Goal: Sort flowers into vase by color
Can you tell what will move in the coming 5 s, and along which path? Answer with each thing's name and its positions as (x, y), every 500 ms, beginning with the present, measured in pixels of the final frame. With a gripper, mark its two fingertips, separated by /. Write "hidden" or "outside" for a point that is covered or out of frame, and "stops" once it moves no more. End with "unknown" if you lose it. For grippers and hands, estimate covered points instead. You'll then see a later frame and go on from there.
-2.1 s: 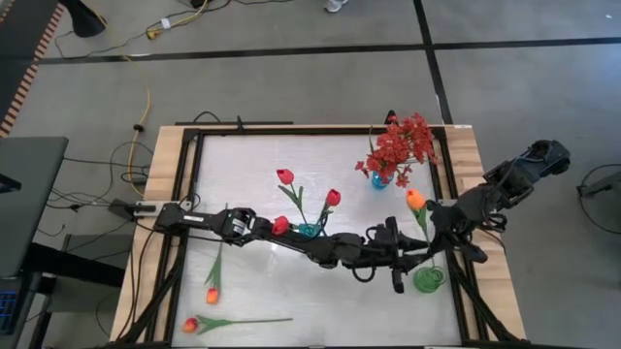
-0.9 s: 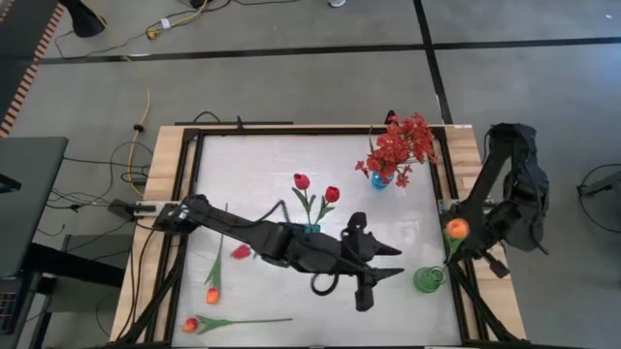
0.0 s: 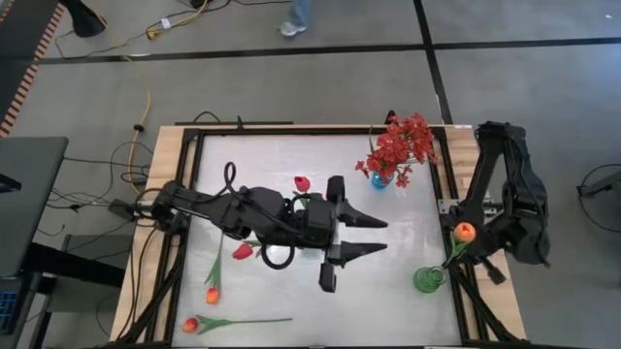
orange tulip: (457, 247) (450, 261) (441, 259) (451, 263) (450, 261) (447, 258) stops
robot's left gripper: (387, 228)/(387, 247) (381, 197)/(381, 213) (375, 192)/(375, 208) (375, 191)/(375, 206) (356, 178)/(356, 191) (338, 177)/(338, 191) (284, 154)/(286, 166) (279, 146)/(281, 158) (250, 160)/(254, 170) (244, 216)/(247, 224) (251, 243)/(252, 251)
robot's right gripper: (444, 267)/(444, 267) (439, 269)/(439, 268) (436, 265)/(435, 262) (442, 271)/(441, 268) (451, 275)/(449, 270) (456, 277)/(450, 263) (464, 273)/(461, 266) (443, 222)/(444, 221) (427, 199)/(428, 197) stops

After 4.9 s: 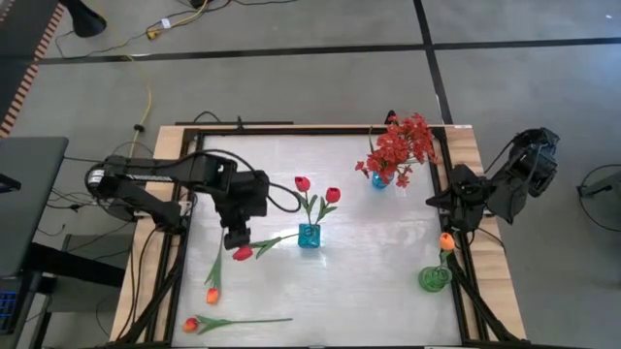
orange tulip: (217, 264) (217, 264) (217, 264) (217, 264) (217, 264) (217, 264) (217, 264) (221, 257) (230, 222) (232, 167) (240, 119)
red tulip: (263, 246) (282, 248) stops
robot's left gripper: (246, 242)/(247, 249) (283, 232)/(283, 239) (277, 183)/(278, 189) (237, 202)/(242, 208) (219, 231)/(227, 235) (213, 246)/(221, 249) (215, 253)/(223, 256) (220, 251)/(220, 251) (240, 221)/(240, 221) (231, 155)/(231, 155) (229, 102)/(229, 102)
robot's right gripper: (426, 203)/(426, 202) (426, 203)/(426, 202) (426, 203)/(426, 202) (425, 203)/(425, 202) (425, 203)/(425, 202) (425, 203)/(426, 202) (426, 203)/(426, 202) (426, 204)/(426, 203) (422, 203)/(422, 202) (426, 176)/(426, 174) (416, 186)/(417, 184)

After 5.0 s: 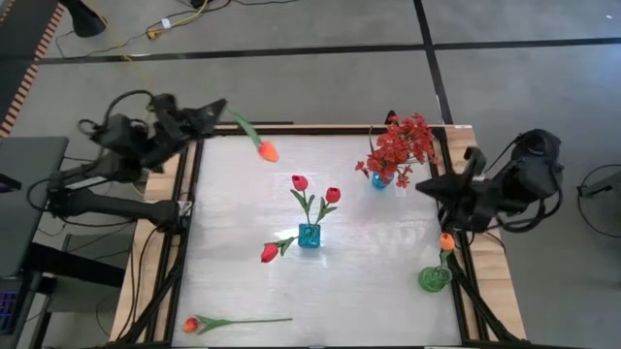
orange tulip: (240, 119) (339, 163) (353, 175) (367, 188) (373, 193) (375, 192) (402, 176) (439, 170) (451, 214) (466, 249) (475, 241)
robot's left gripper: (229, 102)/(229, 102) (330, 132)/(330, 132) (373, 159)/(373, 159) (374, 169)/(374, 169) (374, 171)/(374, 171) (373, 177)/(373, 177) (354, 146)/(355, 149) (310, 105)/(314, 113) (306, 121)/(312, 130) stops
robot's right gripper: (416, 186)/(417, 184) (389, 181)/(392, 176) (388, 171)/(395, 164) (369, 181)/(373, 178) (365, 183)/(367, 181) (365, 183)/(366, 182) (387, 168)/(388, 166) (412, 177)/(412, 174) (442, 228)/(439, 225) (463, 265)/(459, 263) (470, 258)/(468, 257)

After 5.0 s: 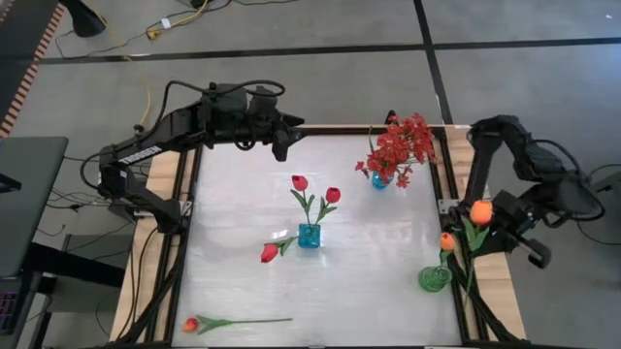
orange tulip: (475, 241) (476, 241) (469, 248) (468, 261) (457, 274) (447, 272) (443, 266) stops
robot's left gripper: (304, 122)/(311, 131) (301, 124)/(308, 131) (297, 130)/(305, 137) (297, 130)/(304, 137) (297, 130)/(305, 137) (297, 134)/(304, 141) (298, 142)/(304, 152) (298, 144)/(303, 155) (299, 151)/(304, 164) (294, 219)/(292, 236) (265, 313)/(261, 329)
robot's right gripper: (470, 258)/(468, 257) (471, 251)/(469, 249) (463, 253)/(462, 251) (462, 264)/(461, 262) (454, 274)/(453, 272) (450, 276)/(447, 266) (460, 278)/(455, 262) (475, 286)/(470, 274) (480, 300)/(474, 292) (475, 308)/(469, 300) (476, 308)/(469, 299)

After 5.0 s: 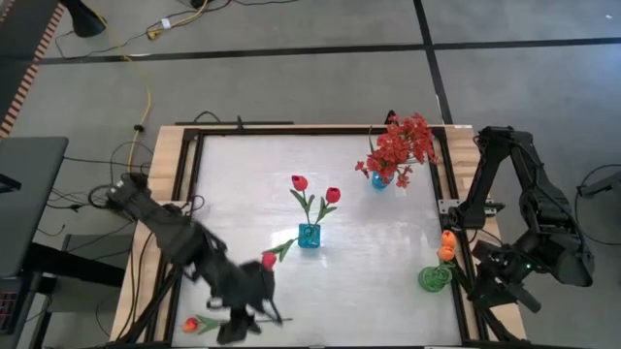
orange tulip: (229, 323) (229, 323) (229, 323) (229, 323) (229, 323) (240, 318) (254, 313) (281, 305) (325, 265) (349, 227) (355, 219)
red tulip: (282, 249) (281, 245) (323, 219) (331, 207) stops
robot's left gripper: (265, 313)/(261, 329) (264, 304)/(264, 320) (263, 288)/(262, 301) (251, 310)/(249, 321) (237, 319)/(235, 330) (234, 320)/(232, 331) (240, 313)/(240, 314) (285, 309)/(285, 309) (339, 264)/(339, 264) (359, 212)/(359, 212) (366, 206)/(366, 206)
robot's right gripper: (476, 308)/(469, 299) (476, 308)/(469, 299) (476, 308)/(469, 299) (476, 308)/(468, 299) (476, 308)/(468, 298) (475, 308)/(469, 299) (476, 308)/(469, 299) (478, 305)/(471, 297) (500, 298)/(483, 286) (446, 231)/(448, 217) (382, 198)/(384, 192)

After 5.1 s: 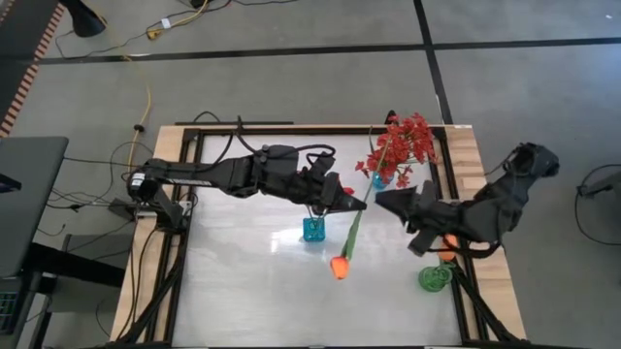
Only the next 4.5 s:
orange tulip: (356, 219) (357, 220) (355, 222) (396, 221) (438, 220) (469, 230) (494, 248) (497, 259) (485, 264) (473, 270)
robot's left gripper: (366, 206)/(366, 206) (365, 210)/(365, 210) (363, 213)/(363, 213) (363, 215)/(364, 215) (356, 190)/(355, 195) (327, 163)/(327, 176) (326, 170)/(329, 181) (325, 166)/(329, 176) (323, 168)/(327, 177) (320, 171)/(324, 181)
robot's right gripper: (377, 198)/(378, 192) (365, 194)/(365, 189) (364, 194)/(364, 192) (364, 197)/(364, 196) (393, 209)/(393, 209) (466, 240)/(465, 240) (489, 268)/(488, 268) (471, 270)/(470, 269) (455, 272)/(455, 271) (462, 277)/(461, 277)

